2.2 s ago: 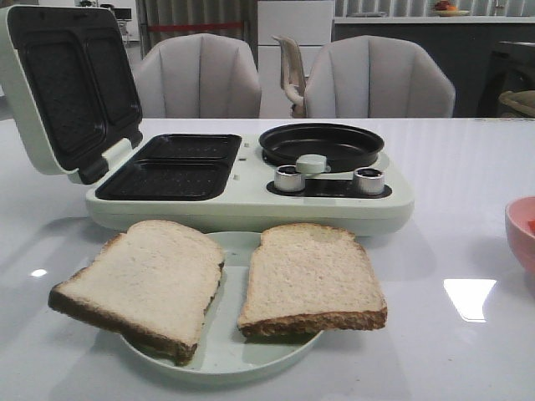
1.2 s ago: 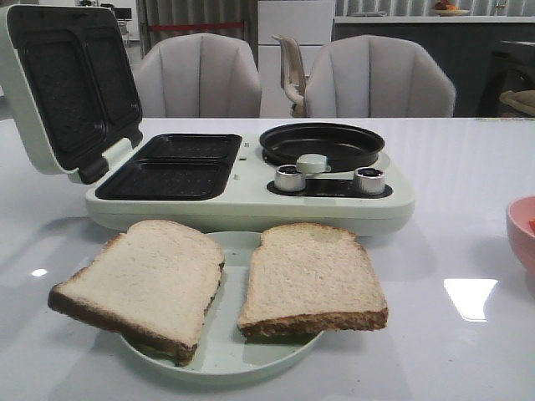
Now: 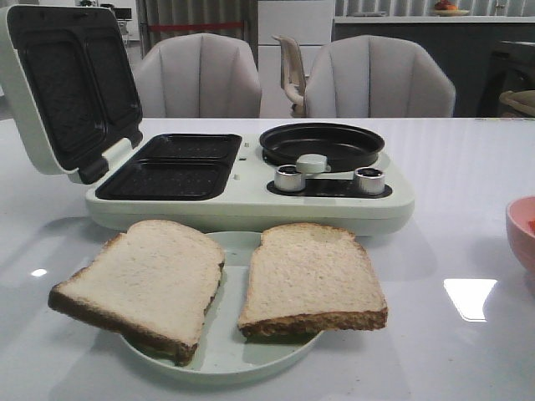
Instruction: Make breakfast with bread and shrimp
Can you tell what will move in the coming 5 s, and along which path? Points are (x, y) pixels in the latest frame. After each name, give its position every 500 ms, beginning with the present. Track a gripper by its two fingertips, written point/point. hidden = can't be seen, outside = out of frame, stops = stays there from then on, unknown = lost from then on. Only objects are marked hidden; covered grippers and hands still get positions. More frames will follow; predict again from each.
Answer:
pale bread slice: (140, 287) (140, 287) (140, 287) (141, 287) (143, 284) (144, 250) (136, 139) (162, 86) (188, 95) (192, 113) (189, 123)
robot's left gripper: outside outside outside (68, 245)/(43, 323) (97, 260)/(84, 309) (91, 239)/(85, 266) (13, 76)/(17, 104) outside/(79, 19) (152, 60)/(154, 75) (158, 89)/(160, 103) (157, 83)/(164, 122)

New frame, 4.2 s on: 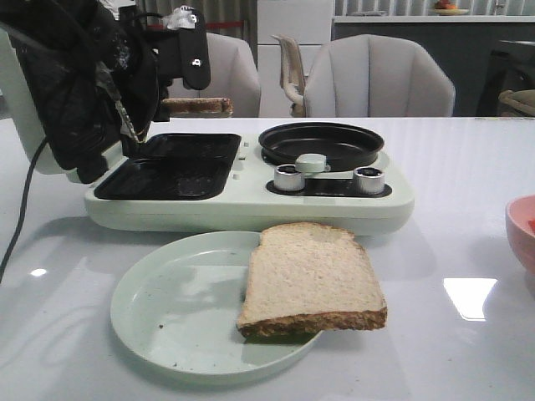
pale bread slice: (193, 107) (191, 117) (188, 127) (186, 137) stops
wholemeal bread slice: (311, 281) (311, 281) (311, 281) (311, 281) (311, 281) (311, 281) (311, 281) (310, 281) (305, 285) (276, 208) (198, 117)
robot's left gripper: (155, 70)/(157, 84) (152, 85)/(156, 112) (158, 81)/(164, 122) outside/(150, 45) outside outside outside outside outside outside outside
robot's right gripper: outside outside outside outside outside outside (427, 263)/(490, 296) (332, 275)/(382, 300) (339, 277)/(360, 287) (322, 193)/(342, 207) (223, 75)/(241, 90)

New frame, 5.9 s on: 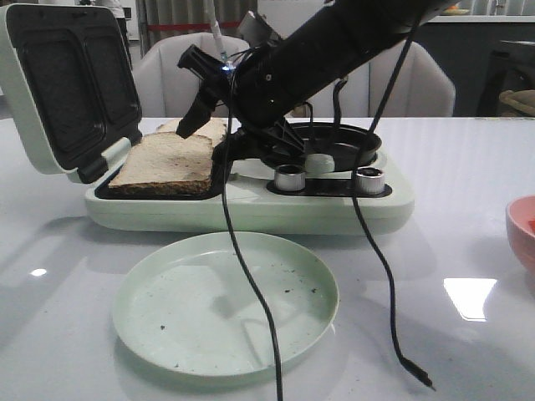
mint green sandwich maker lid: (71, 92) (71, 92) (71, 92) (71, 92) (71, 92) (71, 92) (71, 92) (106, 111) (140, 130) (169, 146) (169, 146)
robot's left gripper: outside outside outside outside outside outside outside (75, 27)/(82, 22) (123, 39)/(132, 37) (48, 14)/(58, 14) outside
robot's right gripper: (181, 134)/(211, 157) (223, 46)/(261, 57) (411, 40)/(462, 39) (518, 105)/outside (518, 105)/outside (518, 105)/outside (518, 104)/outside (518, 104)/outside (517, 104)/outside (517, 104)/outside (514, 101)/outside

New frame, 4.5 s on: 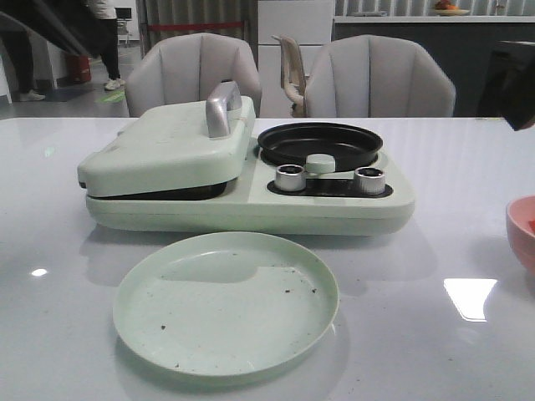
pink bowl: (532, 235) (532, 235) (532, 235) (532, 235) (533, 229) (529, 222) (493, 112) (393, 26) (351, 4) (349, 16) (352, 24)
shrimp: (533, 227) (533, 227) (533, 227) (533, 227) hidden (532, 222) (486, 120) (389, 51) (348, 16) (329, 78) (290, 150)
shrimp: hidden hidden hidden hidden hidden hidden (505, 84) (411, 46) (364, 13) (352, 77) (348, 146)
robot's left gripper: (45, 14)/(55, 14) outside outside stops
robot's right gripper: (517, 104)/outside (514, 101)/outside outside outside outside outside outside outside outside outside outside

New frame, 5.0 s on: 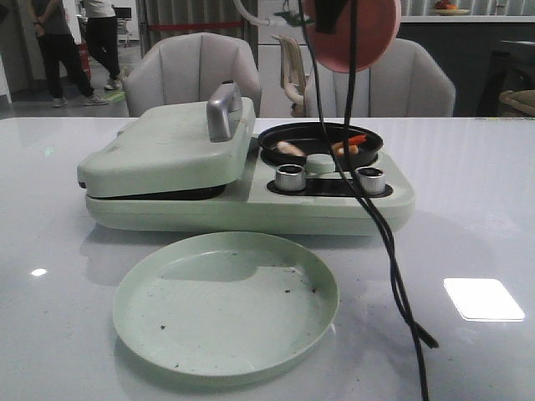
pink bowl: (352, 24) (361, 24) (444, 116) (526, 208) (525, 227) (525, 234) stops
shrimp: (348, 146) (337, 155) stops

